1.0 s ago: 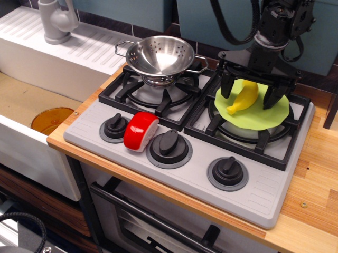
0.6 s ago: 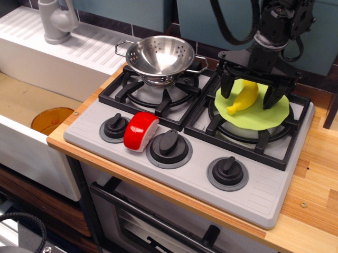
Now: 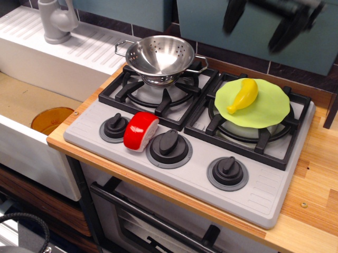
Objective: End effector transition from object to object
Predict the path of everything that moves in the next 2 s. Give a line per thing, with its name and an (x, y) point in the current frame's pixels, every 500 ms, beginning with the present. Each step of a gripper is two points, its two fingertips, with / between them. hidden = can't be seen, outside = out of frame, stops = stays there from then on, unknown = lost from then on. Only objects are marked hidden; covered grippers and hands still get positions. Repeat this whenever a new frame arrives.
black robot gripper: (227, 33)/(272, 52) (197, 24)/(246, 47) (151, 65)/(196, 83) (133, 82)/(174, 98) (125, 100)/(163, 115)

